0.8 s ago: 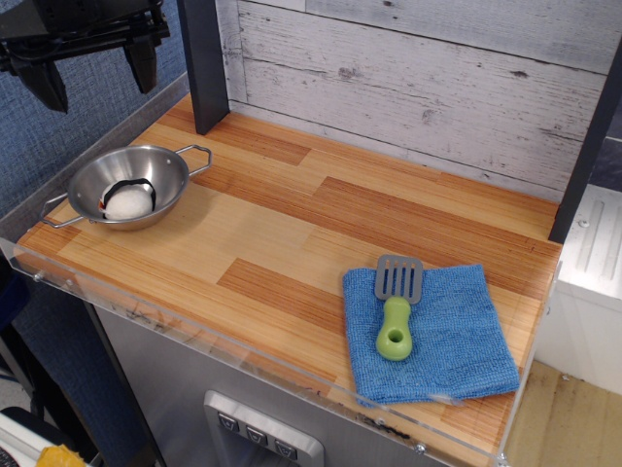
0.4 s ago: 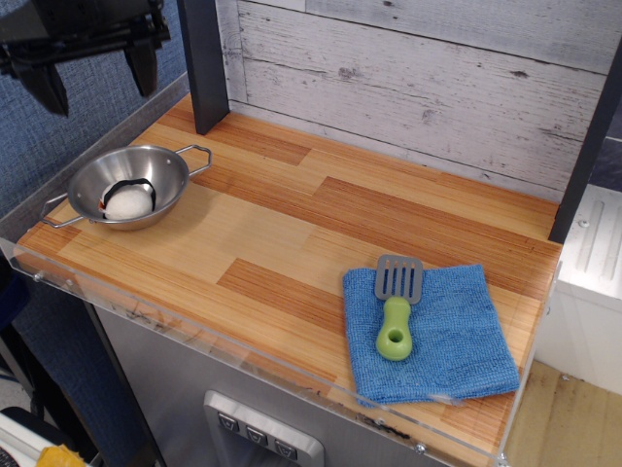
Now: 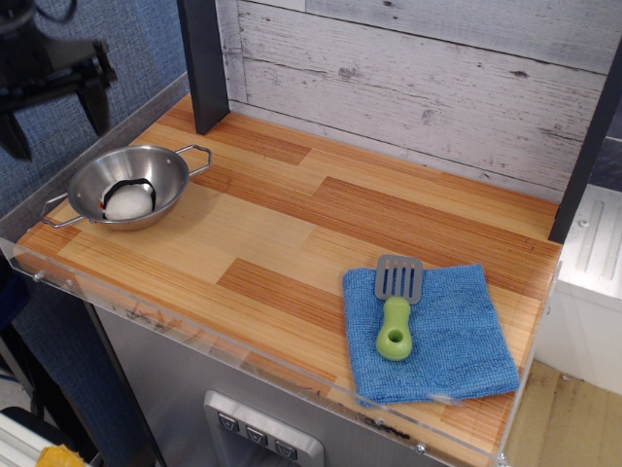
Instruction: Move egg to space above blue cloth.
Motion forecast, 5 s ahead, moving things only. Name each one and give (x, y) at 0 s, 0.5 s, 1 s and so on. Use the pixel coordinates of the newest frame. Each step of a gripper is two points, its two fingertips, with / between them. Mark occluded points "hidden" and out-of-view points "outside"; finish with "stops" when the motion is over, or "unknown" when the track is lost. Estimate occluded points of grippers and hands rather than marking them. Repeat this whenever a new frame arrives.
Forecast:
white plush egg with black band: (127, 200) (127, 200) (127, 200) (129, 200) (138, 200) (141, 184) (120, 109) (207, 67) (347, 84) (410, 159) (420, 205)
black robot gripper: (26, 159)/(102, 134) (21, 185)/(93, 159) (56, 184)/(124, 160) (92, 197)/(157, 176) (108, 209)/(164, 193) (117, 205)/(166, 191) (96, 133)/(147, 117) (182, 91)/(234, 75) (320, 107)/(374, 95) (381, 175)/(434, 171) (392, 220)/(443, 219)

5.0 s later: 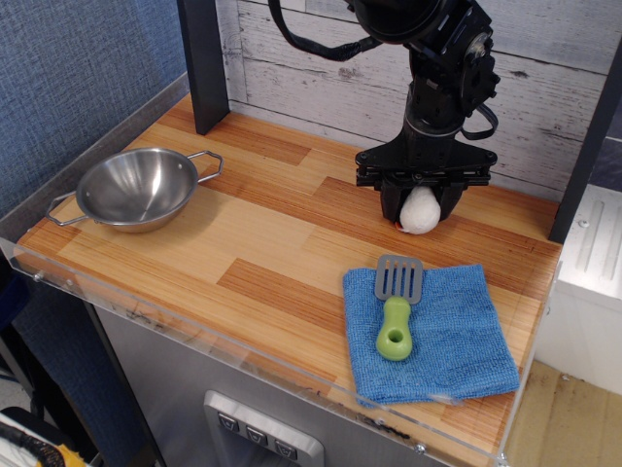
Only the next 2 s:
white plush egg with black band: (420, 205) (419, 206) (400, 207) stops
black robot gripper: (392, 220)/(443, 219) (387, 223)/(445, 221) (366, 221)/(433, 218) (339, 170)/(416, 160) (309, 85)/(397, 66)

